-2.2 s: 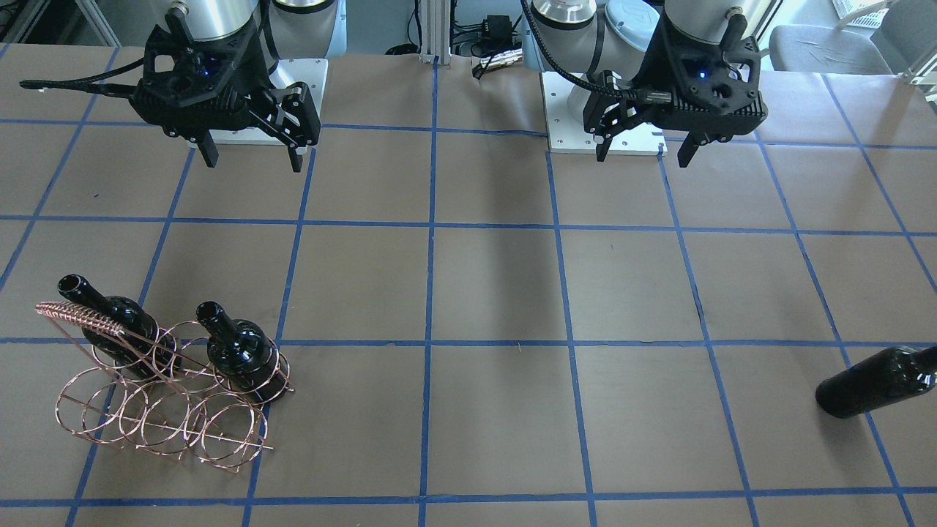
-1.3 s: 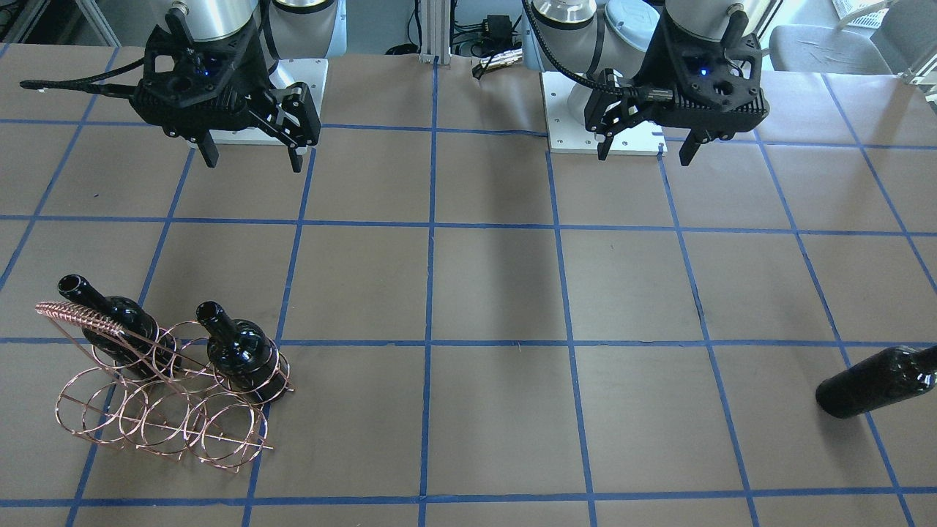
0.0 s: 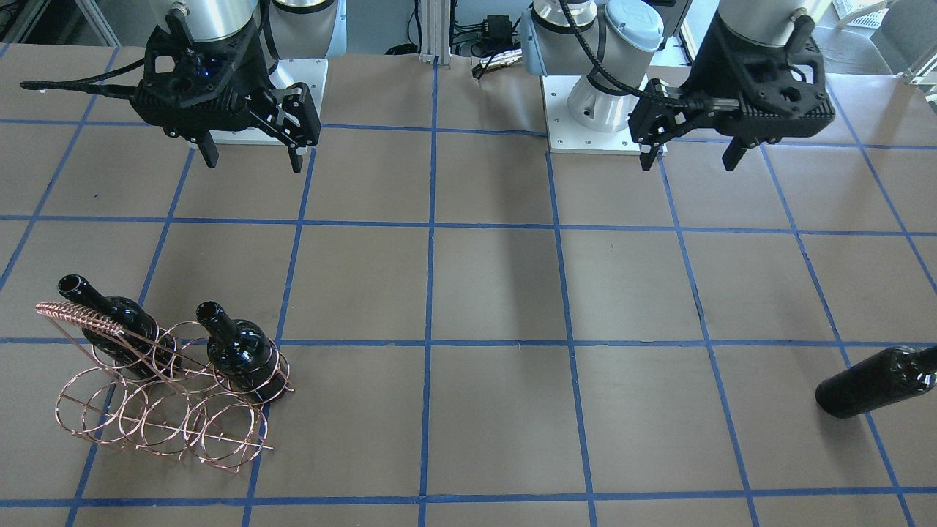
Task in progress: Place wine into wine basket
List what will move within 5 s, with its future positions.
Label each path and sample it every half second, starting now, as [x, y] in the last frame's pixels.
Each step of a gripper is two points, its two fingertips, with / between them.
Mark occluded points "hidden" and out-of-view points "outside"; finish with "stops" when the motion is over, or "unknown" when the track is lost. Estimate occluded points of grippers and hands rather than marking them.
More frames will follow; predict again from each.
robot's left gripper: [723, 165]/[649, 165] [838, 186]/[766, 192] [927, 222]/[859, 230] outside outside outside outside/[921, 365] outside/[907, 363] outside/[913, 363] outside/[914, 361] [931, 348]/[911, 350]

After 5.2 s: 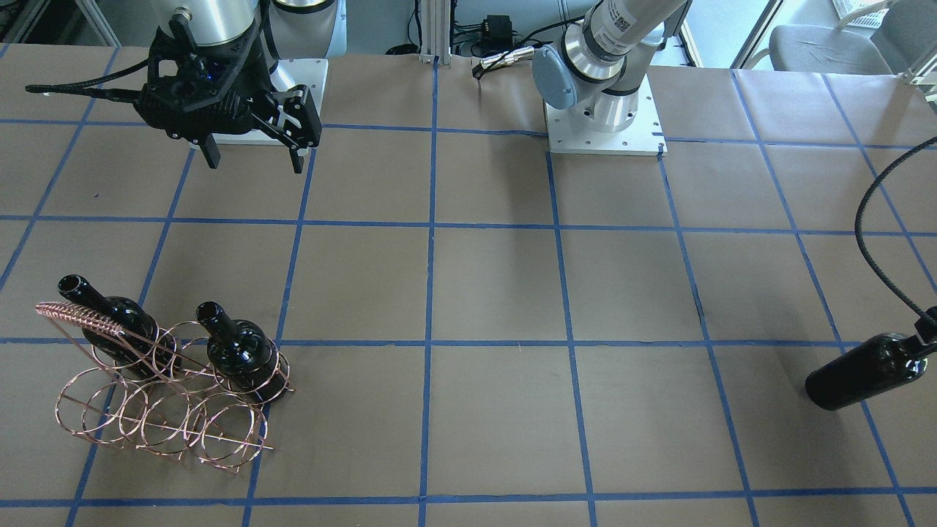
dark wine bottle: [874, 367] [810, 363] [733, 342] [645, 308] [564, 277] [563, 279] [562, 281] [560, 274] stops
robot's left gripper: [930, 346]/[910, 348] [890, 340]/[869, 343] [757, 319]/[736, 322] [630, 277]/[608, 280] [594, 250]/[573, 252] [591, 248]/[571, 250] [590, 252]/[570, 255] [583, 243]/[563, 245] [579, 239]/[559, 241] [578, 241]/[557, 243] [597, 231]/[546, 237]

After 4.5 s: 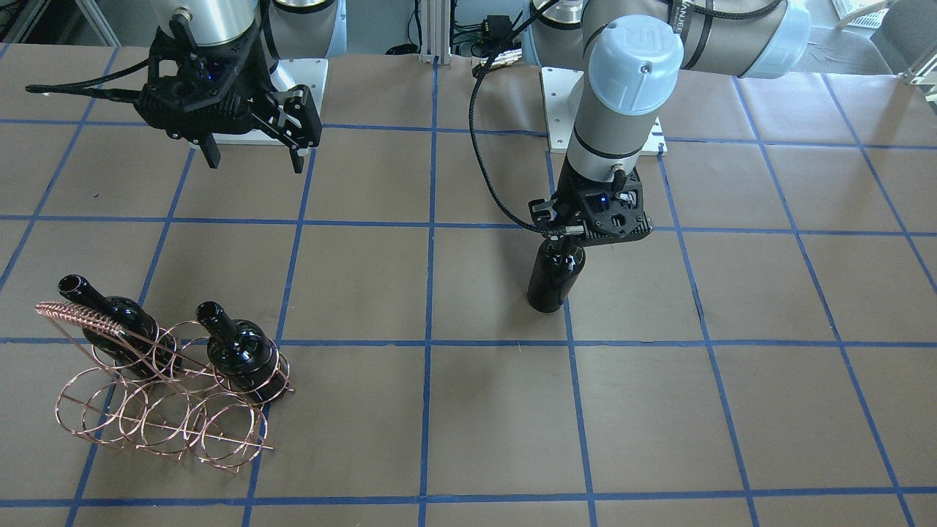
robot's left gripper: [578, 241]/[557, 243] [597, 231]/[546, 237] [646, 220]/[579, 228] [719, 216]/[649, 224] [729, 204]/[659, 213] [736, 199]/[666, 209] [767, 175]/[694, 192] [728, 182]/[667, 198] [745, 183]/[678, 193] [750, 189]/[683, 198] [756, 190]/[688, 201]
robot's right gripper: [300, 166]/[223, 161] [300, 166]/[223, 161] [300, 167]/[222, 161] [300, 167]/[222, 161] [300, 167]/[222, 161] [299, 167]/[221, 162] [300, 168]/[222, 163] [352, 184]/[275, 180] [480, 206]/[409, 198] [563, 200]/[497, 191] [599, 200]/[538, 191]

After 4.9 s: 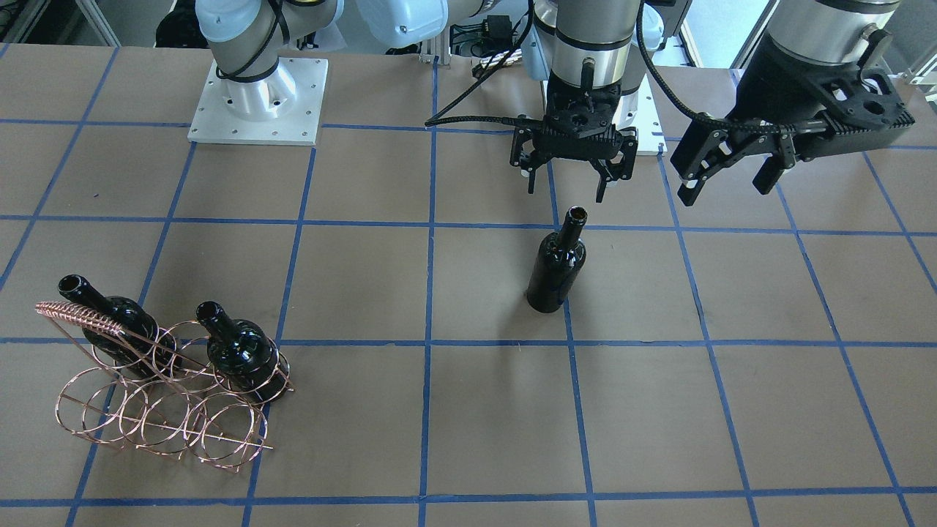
dark wine bottle: [556, 268] [556, 268] [556, 268] [556, 268] [558, 267] [560, 266] [522, 262] [422, 255] [322, 247] [258, 262] [201, 282]
robot's left gripper: [754, 190]/[686, 200] [762, 192]/[693, 203] [779, 185]/[710, 200] [807, 179]/[738, 198] [825, 172]/[757, 192] [836, 170]/[769, 191] [837, 172]/[771, 193] [837, 174]/[771, 196] [834, 175]/[768, 196] [824, 169]/[756, 188] [787, 182]/[716, 195]
robot's right gripper: [596, 199]/[535, 190] [608, 209]/[548, 201] [611, 223]/[552, 215] [606, 236]/[550, 228] [595, 239]/[556, 233] [584, 238]/[563, 235] [578, 235]/[556, 232] [485, 225]/[462, 223] [341, 216]/[315, 216] [224, 216]/[195, 217] [154, 215]/[123, 216]

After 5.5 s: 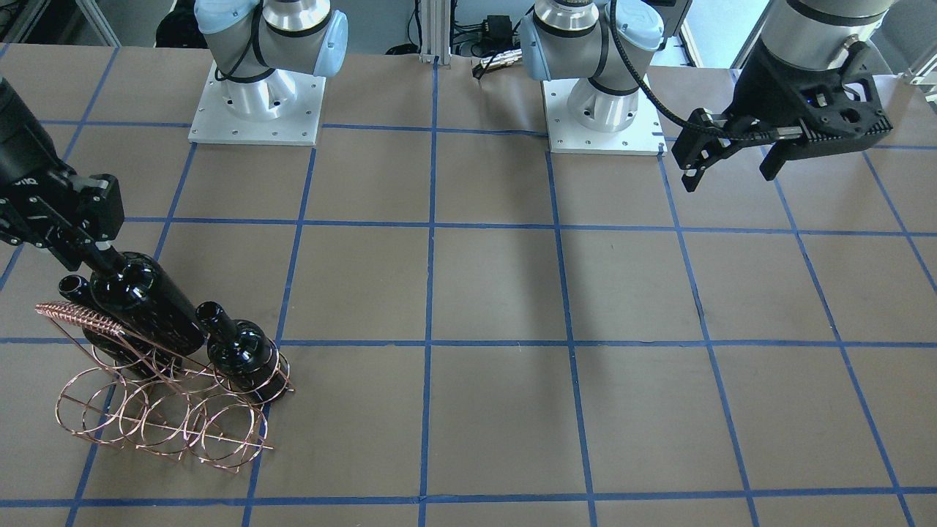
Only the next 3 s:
dark wine bottle: [146, 300] [153, 314] [160, 328] [166, 341] stops
robot's left gripper: [760, 176]/[690, 186] [752, 176]/[681, 185] [757, 180]/[685, 189] [755, 177]/[682, 186] [756, 168]/[682, 176] [746, 161]/[674, 169] [733, 165]/[663, 171]
robot's right gripper: [110, 257]/[80, 258] [113, 281]/[83, 283] [128, 296]/[100, 298] [141, 324]/[114, 327] [158, 315]/[94, 323] [223, 230]/[137, 241] [261, 171]/[176, 176]

